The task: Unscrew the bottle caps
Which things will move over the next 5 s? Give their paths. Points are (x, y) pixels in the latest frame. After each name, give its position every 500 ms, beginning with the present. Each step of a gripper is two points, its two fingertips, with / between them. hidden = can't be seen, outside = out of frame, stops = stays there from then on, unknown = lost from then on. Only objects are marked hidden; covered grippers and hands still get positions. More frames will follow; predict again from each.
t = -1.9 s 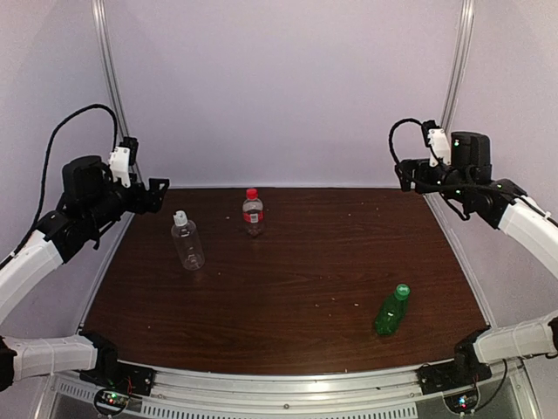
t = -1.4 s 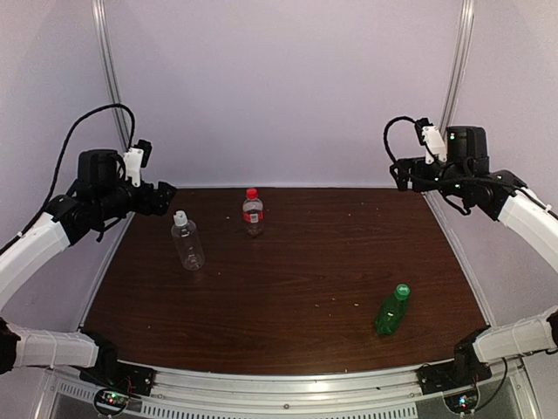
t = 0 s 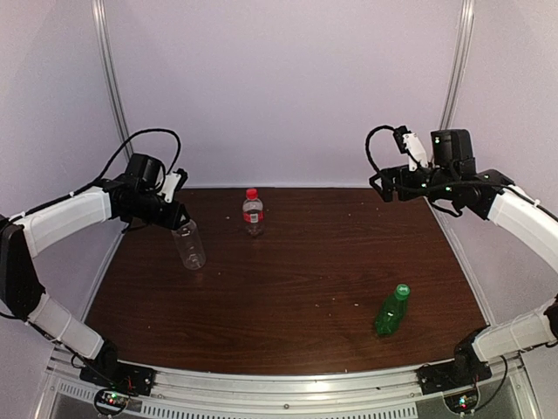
clear plastic bottle: (188, 244) (226, 222) (271, 229) (291, 230) (291, 237) (290, 244) (290, 244) (290, 237) (291, 234) (293, 240) (292, 248)
white bottle cap: (180, 218) (205, 194) (247, 190) (264, 189) (266, 195) (268, 201) (266, 200) (267, 194) (267, 193) (266, 200) (266, 207)
robot's left gripper: (180, 217)/(188, 220) (209, 192)/(215, 195) (252, 190)/(256, 194) (269, 190)/(271, 194) (272, 193)/(274, 198) (268, 189)/(271, 201) (272, 188)/(272, 194) (272, 187)/(274, 189) (270, 184)/(279, 183) (252, 174)/(273, 186) (264, 190)/(264, 218)
robot's right gripper: (370, 182)/(399, 174) (344, 185)/(370, 172) (297, 234)/(307, 208) (284, 246)/(288, 218) (278, 245)/(281, 229) (278, 255)/(277, 241) (277, 253)/(275, 240) (275, 245)/(278, 232) (277, 234)/(289, 221) (278, 246)/(285, 232) (282, 265)/(277, 249)

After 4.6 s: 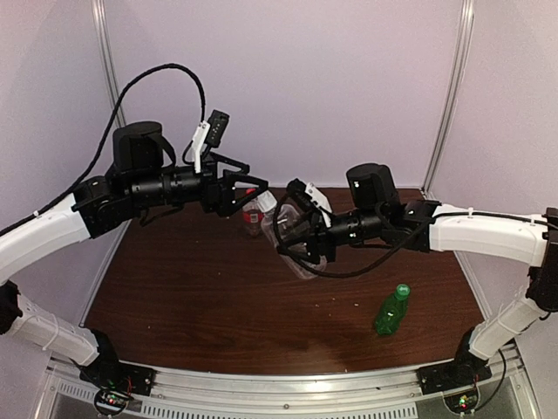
clear plastic bottle: (293, 241) (292, 251) (292, 244) (293, 236) (293, 228) (294, 234) (294, 248) (292, 253) (289, 241) (290, 228) (291, 240)
white bottle cap: (266, 202) (266, 208) (266, 202) (267, 195) (268, 188) (269, 196) (268, 206) (265, 208) (262, 200) (265, 188) (264, 201)
robot's left gripper: (250, 170)/(267, 187) (267, 192)/(265, 220) (280, 204)/(276, 217) (276, 189)/(279, 195) (272, 183)/(280, 183) (256, 173)/(274, 186) (263, 181)/(262, 208) (281, 206)/(278, 217) (275, 191)/(278, 196) (266, 186)/(275, 186) (257, 179)/(272, 194)
robot's right gripper: (278, 250)/(283, 235) (283, 265)/(276, 250) (282, 265)/(274, 251) (276, 248)/(275, 233) (278, 232)/(286, 219) (280, 242)/(285, 228) (286, 268)/(279, 253) (283, 267)/(275, 254) (275, 247)/(275, 233) (273, 236)/(282, 222) (276, 250)/(281, 234)

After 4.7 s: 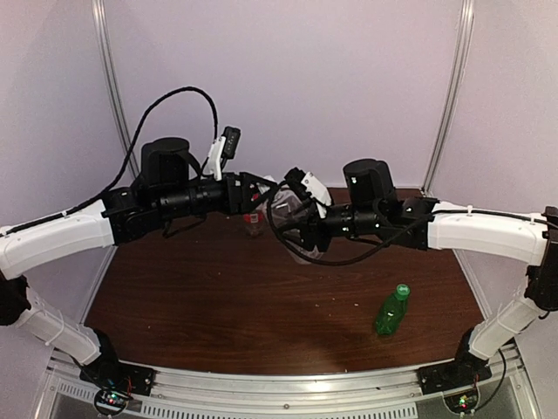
clear plastic bottle: (292, 225) (291, 247) (290, 259) (288, 257) (289, 236) (291, 228) (287, 240) (287, 249) (288, 257) (288, 248) (288, 233)
white bottle cap: (268, 185) (262, 209) (260, 220) (259, 216) (262, 196) (264, 190) (259, 202) (259, 209) (260, 215) (259, 206) (260, 194)
robot's left gripper: (261, 186)/(276, 187) (255, 178)/(265, 199) (265, 200)/(260, 225) (271, 210)/(268, 220) (267, 185)/(274, 186) (266, 184)/(281, 187) (250, 170)/(259, 196) (263, 190)/(255, 225) (274, 207)/(270, 222) (271, 191)/(273, 198) (266, 186)/(273, 187)
robot's right gripper: (276, 233)/(285, 220) (276, 260)/(277, 243) (282, 275)/(273, 258) (279, 273)/(272, 257) (275, 239)/(281, 225) (277, 235)/(285, 221) (274, 254)/(276, 237) (280, 271)/(271, 254) (280, 272)/(271, 257) (274, 251)/(273, 235) (274, 237)/(283, 222)

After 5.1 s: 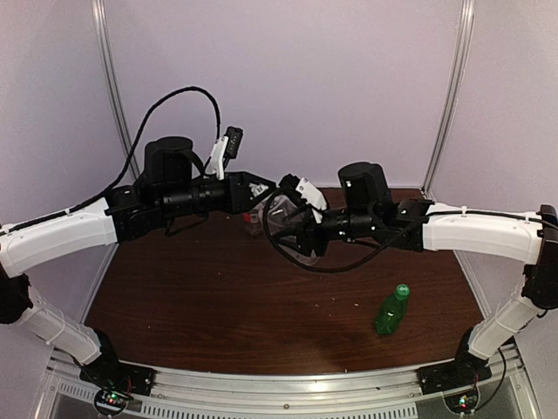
clear plastic bottle: (288, 229) (288, 241) (286, 251) (287, 256) (285, 249) (286, 233) (288, 232) (286, 248) (287, 253) (286, 247) (292, 228)
white bottle cap: (260, 190) (259, 204) (257, 210) (259, 211) (257, 204) (258, 191) (261, 192) (257, 207) (256, 209) (255, 203) (231, 182)
robot's left gripper: (264, 185)/(274, 186) (249, 171)/(263, 190) (256, 187)/(253, 220) (272, 202)/(266, 220) (270, 196)/(269, 207) (265, 179)/(272, 180) (255, 173)/(272, 184) (257, 180)/(256, 205) (270, 201)/(265, 216) (268, 199)/(266, 206) (240, 175)/(247, 177)
robot's right gripper: (274, 237)/(283, 222) (274, 252)/(277, 235) (279, 267)/(270, 250) (281, 271)/(269, 256) (276, 260)/(270, 244) (274, 234)/(282, 218) (274, 237)/(282, 219) (277, 267)/(271, 247) (279, 271)/(271, 252) (276, 261)/(272, 243) (278, 238)/(286, 222)

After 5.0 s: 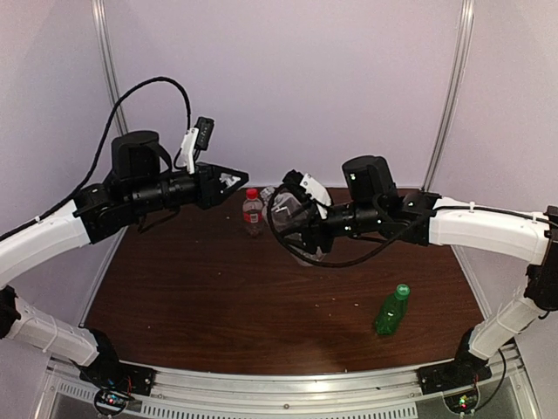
clear plastic bottle: (293, 227) (299, 225) (304, 224) (306, 225) (307, 228) (306, 230) (296, 245) (287, 255) (287, 257) (280, 256) (252, 248)
white bottle cap: (229, 181) hidden hidden hidden hidden (216, 284) stops
robot's left gripper: (239, 176)/(246, 177) (217, 237)/(226, 240) (214, 266)/(223, 269) (215, 278)/(223, 281) (212, 278)/(227, 282) (212, 252)/(234, 259) (233, 211)/(246, 223) (262, 219)/(266, 227) (267, 224)/(269, 230) (265, 224)/(267, 228) (238, 214)/(243, 218)
robot's right gripper: (278, 238)/(286, 222) (286, 238)/(296, 223) (288, 231)/(298, 218) (290, 233)/(301, 220) (291, 236)/(302, 223) (291, 240)/(300, 227) (283, 261)/(287, 245) (274, 271)/(274, 254) (273, 271)/(274, 255) (273, 271)/(276, 251) (274, 266)/(285, 238)

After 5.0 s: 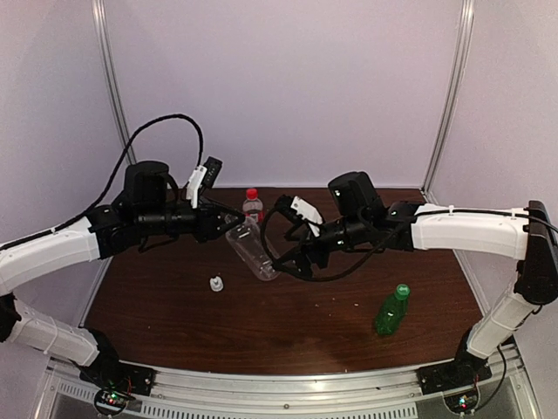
clear plastic bottle: (252, 248) (206, 236) (205, 248) (204, 247) (188, 234) (192, 234) (198, 241) (200, 247) stops
robot's left gripper: (238, 214)/(243, 218) (197, 208)/(205, 210) (199, 220)/(207, 222) (198, 220)/(209, 223) (188, 210)/(214, 217) (188, 205)/(213, 211) (199, 221)/(221, 225) (194, 221)/(219, 226) (185, 223)/(212, 230) (182, 220)/(210, 227) (182, 212)/(210, 219)
robot's right gripper: (274, 266)/(285, 238) (281, 248)/(300, 225) (274, 224)/(297, 206) (259, 210)/(282, 196) (246, 202)/(268, 190) (245, 203)/(267, 193) (256, 212)/(277, 202) (258, 216)/(278, 206) (258, 220)/(278, 210) (258, 221)/(278, 211) (254, 209)/(274, 199)

